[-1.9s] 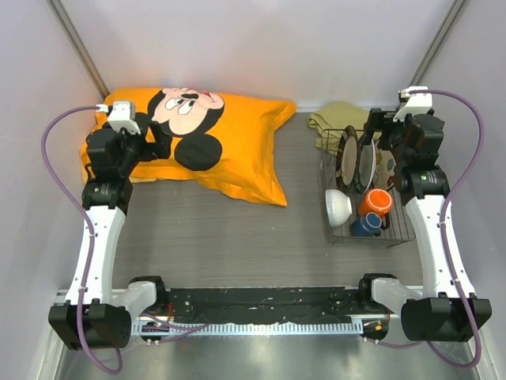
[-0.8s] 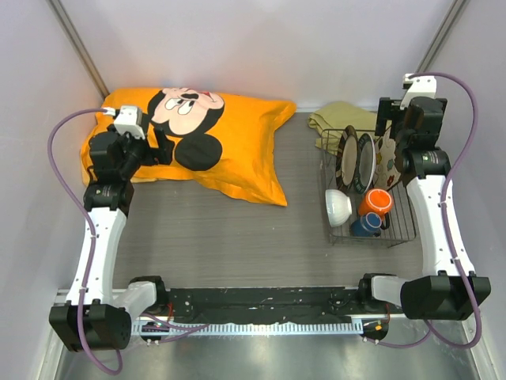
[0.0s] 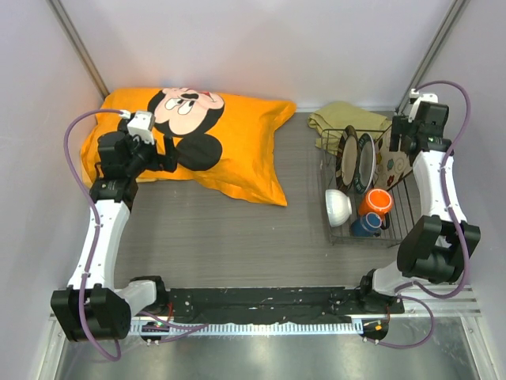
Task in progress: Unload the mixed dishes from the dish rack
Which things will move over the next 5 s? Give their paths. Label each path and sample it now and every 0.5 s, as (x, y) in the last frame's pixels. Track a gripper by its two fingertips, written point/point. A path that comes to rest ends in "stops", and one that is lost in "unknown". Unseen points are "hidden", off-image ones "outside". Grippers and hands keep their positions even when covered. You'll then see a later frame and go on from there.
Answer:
square floral plate: (393, 157) (393, 157) (395, 154) (395, 154) (396, 152) (402, 142) (412, 134) (394, 118) (326, 123) (293, 134) (274, 161)
robot's left gripper: (152, 146)/(179, 152) (153, 150)/(181, 157) (154, 153)/(181, 160) (154, 153)/(181, 160) (154, 153)/(181, 160) (153, 153)/(180, 159) (155, 153)/(182, 159) (172, 145)/(195, 152) (207, 147)/(221, 151) (224, 135)/(236, 144) (232, 131)/(241, 151)
robot's right gripper: (399, 144)/(426, 145) (397, 148)/(415, 149) (403, 146)/(406, 146) (405, 146)/(406, 146) (408, 141)/(409, 141) (416, 130)/(417, 130) (426, 120)/(427, 120) (419, 103)/(420, 103) (335, 108)/(336, 108) (307, 117)/(307, 117) (283, 142)/(283, 141)

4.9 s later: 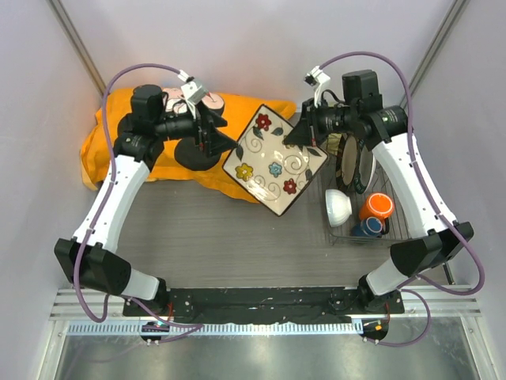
square floral plate: (275, 160) (267, 169) (264, 174) (267, 177) (246, 175) (209, 184) (183, 198) (173, 202) (172, 211) (173, 214) (173, 216)
robot's left gripper: (228, 124)/(239, 143) (243, 149)/(248, 167) (250, 163)/(250, 167) (251, 171)/(251, 172) (240, 164)/(241, 165) (188, 184)/(190, 185) (165, 194)/(166, 195) (157, 201)/(158, 202) (158, 208)/(160, 207) (161, 213)/(163, 212) (157, 216)/(161, 213)
robot's right gripper: (286, 140)/(287, 139) (274, 149)/(275, 149) (273, 151)/(273, 151) (271, 154)/(274, 149) (270, 151)/(283, 135) (276, 144)/(292, 128) (276, 149)/(292, 133) (276, 153)/(292, 139) stops

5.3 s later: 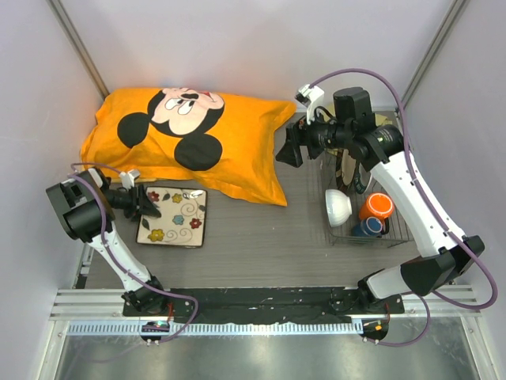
robot's left gripper: (156, 219)/(161, 215) (148, 218)/(160, 210) (130, 205)/(149, 199) (130, 188)/(151, 187) (132, 184)/(154, 184) (136, 187)/(157, 187) (137, 189)/(159, 189) stops
robot's right gripper: (277, 157)/(293, 143) (284, 152)/(303, 137) (311, 144)/(337, 134) (338, 142)/(363, 136) (352, 152)/(375, 148) (351, 153)/(373, 149) (349, 151)/(371, 147) (349, 151)/(370, 148) (347, 152)/(367, 148) (343, 155)/(361, 151) (349, 154)/(362, 152)

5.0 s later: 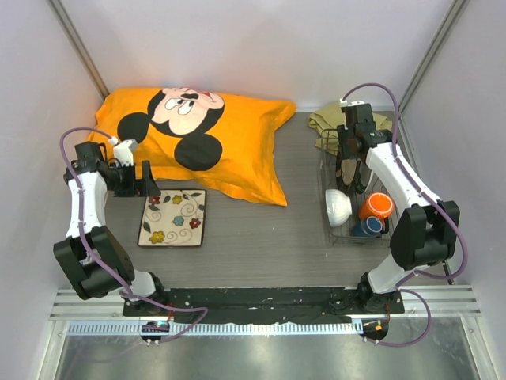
round plate with brown striped rim: (347, 160) (348, 158) (348, 157) (350, 155) (353, 148) (355, 137) (327, 139) (293, 171) (279, 193) (274, 202) (273, 206)
robot's left gripper: (139, 193)/(160, 192) (139, 193)/(160, 192) (139, 193)/(161, 192) (140, 193)/(161, 192) (140, 193)/(161, 192) (146, 189)/(166, 189) (188, 174)/(202, 182) (218, 167)/(228, 183) (241, 168)/(247, 188) (257, 185)/(258, 194) (259, 194)/(259, 195)
robot's right gripper: (349, 154)/(362, 152) (356, 150)/(360, 150) (355, 149)/(359, 148) (357, 147)/(362, 146) (362, 136)/(366, 135) (365, 127)/(369, 126) (339, 127)/(343, 125) (300, 154)/(303, 151) (284, 177)/(285, 174) (278, 185)/(279, 182) (278, 189)/(279, 186)

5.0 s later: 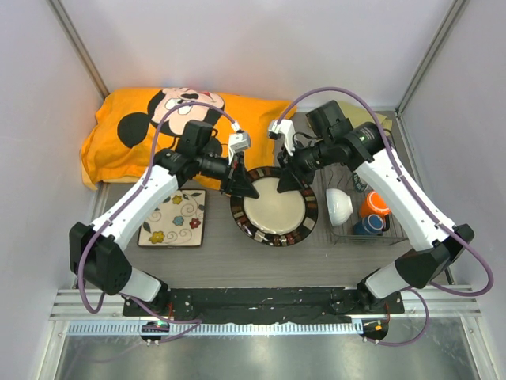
round plate with brown striped rim: (274, 206) (271, 208) (246, 194) (198, 187) (172, 204) (171, 208) (171, 211) (169, 212) stops
robot's left gripper: (259, 194)/(259, 195) (257, 196)/(257, 197) (232, 186)/(233, 187) (182, 185)/(183, 185) (157, 204)/(158, 204) (156, 211)/(156, 211) (156, 213)/(157, 212) (152, 216)/(154, 214) (148, 222)/(154, 218) (146, 223)/(157, 217) (138, 223)/(153, 217)
robot's right gripper: (278, 189)/(279, 186) (274, 191)/(279, 177) (282, 181)/(292, 161) (285, 180)/(296, 162) (285, 181)/(297, 164) (286, 180)/(298, 163) (286, 181)/(299, 164) stops

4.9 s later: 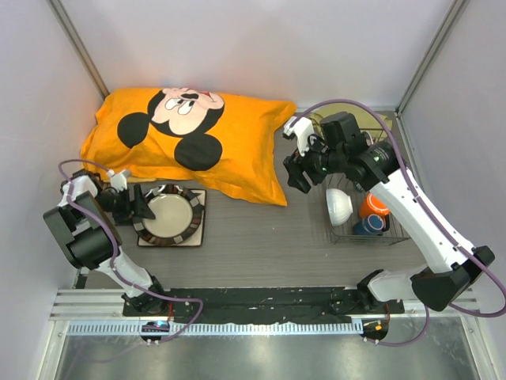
white bowl: (338, 207) (338, 207) (338, 207) (338, 207) (338, 207) (338, 207) (338, 207) (338, 207) (341, 206) (350, 204) (353, 203)
robot's left gripper: (140, 223)/(155, 217) (138, 223)/(154, 218) (134, 220)/(153, 216) (124, 201)/(147, 200) (142, 194)/(164, 196) (148, 190)/(171, 192) (150, 192)/(173, 194) stops
robot's right gripper: (289, 183)/(302, 166) (291, 185)/(304, 168) (305, 170)/(322, 155) (345, 149)/(367, 143) (359, 149)/(381, 145) (361, 159)/(382, 157) (364, 161)/(379, 160) (362, 161)/(374, 160) (373, 154)/(376, 153) (375, 154)/(377, 154) (378, 154)/(380, 154)

